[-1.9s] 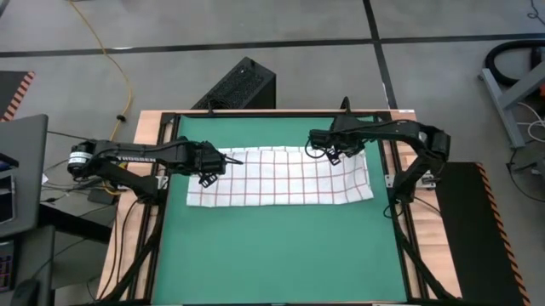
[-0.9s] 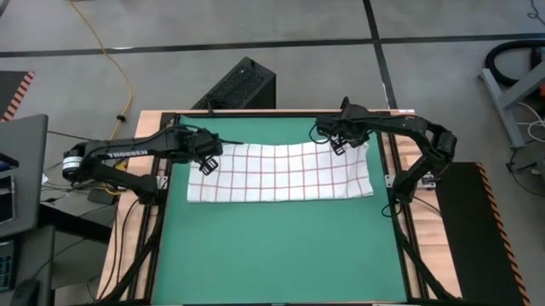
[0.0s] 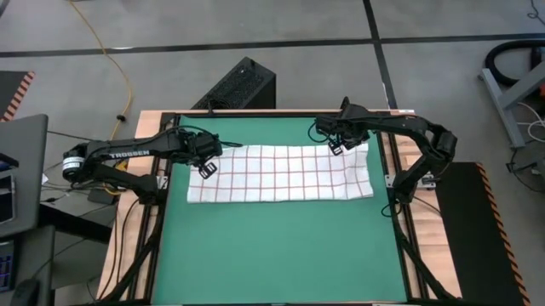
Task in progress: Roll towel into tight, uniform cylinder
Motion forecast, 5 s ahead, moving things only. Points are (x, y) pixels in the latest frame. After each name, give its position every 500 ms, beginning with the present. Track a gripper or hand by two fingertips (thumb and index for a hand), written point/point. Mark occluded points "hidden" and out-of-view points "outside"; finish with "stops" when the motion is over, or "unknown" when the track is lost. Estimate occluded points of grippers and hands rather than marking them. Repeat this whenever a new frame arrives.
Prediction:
robot's left gripper: (201, 152)/(201, 153) (198, 162)/(201, 167) (207, 181)/(208, 185) (212, 196)/(212, 197) stops
robot's right gripper: (355, 142)/(362, 138) (340, 142)/(347, 136) (315, 183)/(317, 174) (361, 187)/(368, 181) (366, 193)/(372, 188) (371, 201)/(377, 196) (367, 197)/(374, 193) (367, 190)/(374, 187) (367, 189)/(374, 187) (368, 190)/(374, 189) (369, 196)/(373, 195)

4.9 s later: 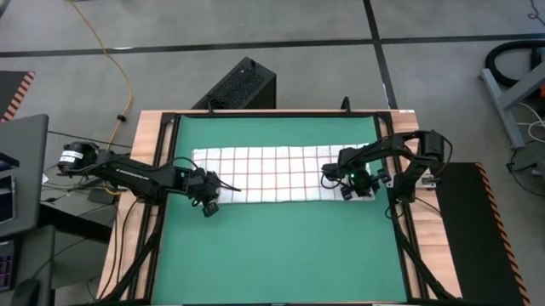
white towel with red grid pattern: (282, 173) (282, 175) (283, 176) (283, 176) (284, 178) (278, 192) (276, 197) (270, 196) (261, 195) stops
robot's left gripper: (212, 198)/(212, 198) (212, 199)/(212, 199) (213, 200)/(213, 200) (200, 202)/(200, 202) (202, 212)/(202, 212) (201, 256)/(201, 256) (228, 259)/(228, 259) (256, 213)/(256, 213) (257, 188)/(257, 188) (212, 195)/(212, 195) (196, 210)/(196, 210)
robot's right gripper: (369, 197)/(374, 194) (370, 183)/(374, 182) (290, 181)/(291, 179) (263, 203)/(264, 200) (262, 204)/(262, 200) (278, 200)/(280, 197) (323, 188)/(326, 186) (340, 173)/(341, 173) (314, 153)/(315, 152) (297, 138)/(298, 137) (294, 163)/(295, 162)

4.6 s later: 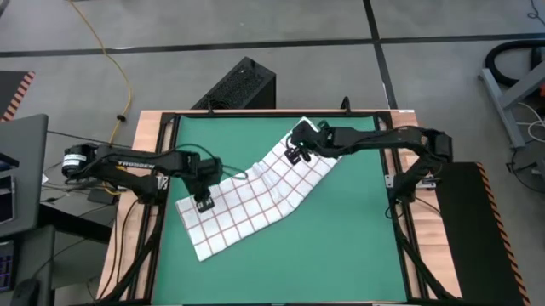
white towel with red grid pattern: (259, 195) (260, 196) (267, 202) (267, 202) (267, 203) (267, 204) stops
robot's left gripper: (208, 200)/(208, 200) (195, 217)/(195, 217) (232, 240)/(232, 240) (218, 227)/(218, 227) (201, 250)/(201, 250) (224, 270)/(224, 270) (243, 229)/(243, 229) (240, 187)/(240, 191) (242, 180)/(244, 184) (243, 185)/(245, 189) (247, 183)/(250, 187)
robot's right gripper: (296, 139)/(297, 138) (295, 172)/(296, 172) (303, 213)/(304, 211) (275, 253)/(276, 250) (269, 242)/(270, 239) (291, 234)/(294, 229) (289, 216)/(295, 207) (289, 207)/(299, 201) (289, 219)/(300, 219) stops

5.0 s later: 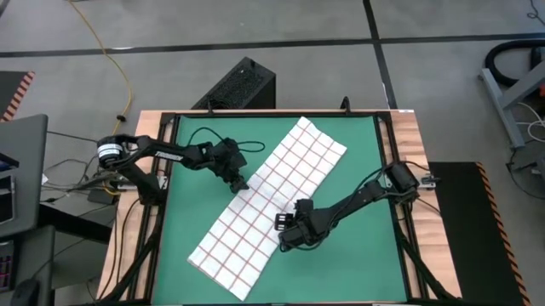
white towel with red grid pattern: (267, 207) (267, 207) (267, 207) (270, 196) (275, 157) (281, 118) (280, 116) (275, 107) (271, 90) (266, 84) (265, 83)
hand on the left: outside outside outside outside outside outside outside outside (179, 297)/(181, 282) (173, 292)/(177, 276) (166, 283)/(170, 268)
hand on the right: outside outside outside outside outside outside outside outside outside (324, 302)/(342, 286) (322, 297)/(345, 271)
robot's left gripper: (247, 183)/(250, 187) (248, 187)/(250, 191) (253, 187)/(253, 187) (256, 167)/(256, 167) (261, 129)/(261, 129) (254, 89)/(254, 89) (249, 97)/(249, 97) (243, 81)/(243, 81) (246, 61)/(246, 61) (244, 59)/(244, 59) (239, 52)/(239, 52)
robot's right gripper: (287, 218)/(298, 219) (288, 214)/(296, 215) (289, 208)/(289, 208) (301, 193)/(301, 193) (316, 142)/(316, 142) (326, 85)/(326, 85) (310, 93)/(310, 93) (306, 78)/(306, 78) (299, 62)/(299, 62) (302, 44)/(302, 44) (302, 40)/(302, 40)

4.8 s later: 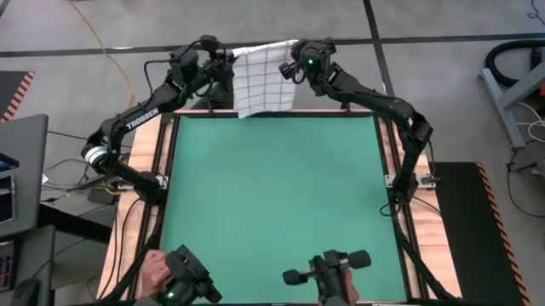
white towel with red grid pattern: (265, 77) (264, 91) (264, 105) (263, 119) (262, 140) (261, 162) (260, 176) stops
robot's left gripper: (236, 51)/(236, 51) (245, 58)/(245, 58) (242, 88)/(242, 88) (237, 128)/(237, 128) (238, 163)/(238, 163) (240, 198)/(239, 202) (227, 222)/(223, 232) (237, 206)/(235, 216) (240, 215)/(238, 224) (241, 215)/(240, 224) (240, 209)/(240, 219)
robot's right gripper: (302, 41)/(302, 41) (300, 47)/(300, 47) (292, 86)/(292, 86) (289, 124)/(289, 124) (292, 159)/(292, 159) (290, 183)/(291, 181) (294, 219)/(297, 209) (282, 218)/(284, 204) (284, 218)/(284, 204) (289, 218)/(288, 205) (289, 219)/(289, 205)

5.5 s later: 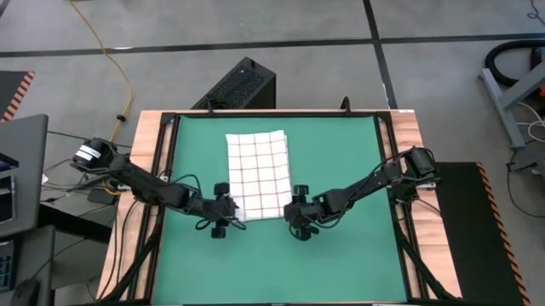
white towel with red grid pattern: (260, 176) (260, 176) (259, 176) (258, 176) (257, 168) (256, 146) (260, 138) (265, 144) (270, 166) (269, 180) (269, 189)
robot's left gripper: (240, 208)/(239, 218) (239, 211)/(238, 220) (238, 212)/(237, 218) (237, 215)/(237, 216) (234, 202)/(234, 202) (230, 146)/(230, 146) (228, 74)/(228, 74) (243, 113)/(243, 113) (239, 194)/(239, 194) (241, 225)/(236, 232) (250, 209)/(247, 218)
robot's right gripper: (288, 219)/(288, 206) (289, 219)/(288, 206) (289, 218)/(289, 209) (286, 214)/(286, 213) (280, 193)/(280, 193) (282, 137)/(282, 137) (287, 79)/(287, 79) (286, 105)/(286, 105) (291, 188)/(291, 187) (297, 226)/(300, 215) (294, 157)/(303, 152)

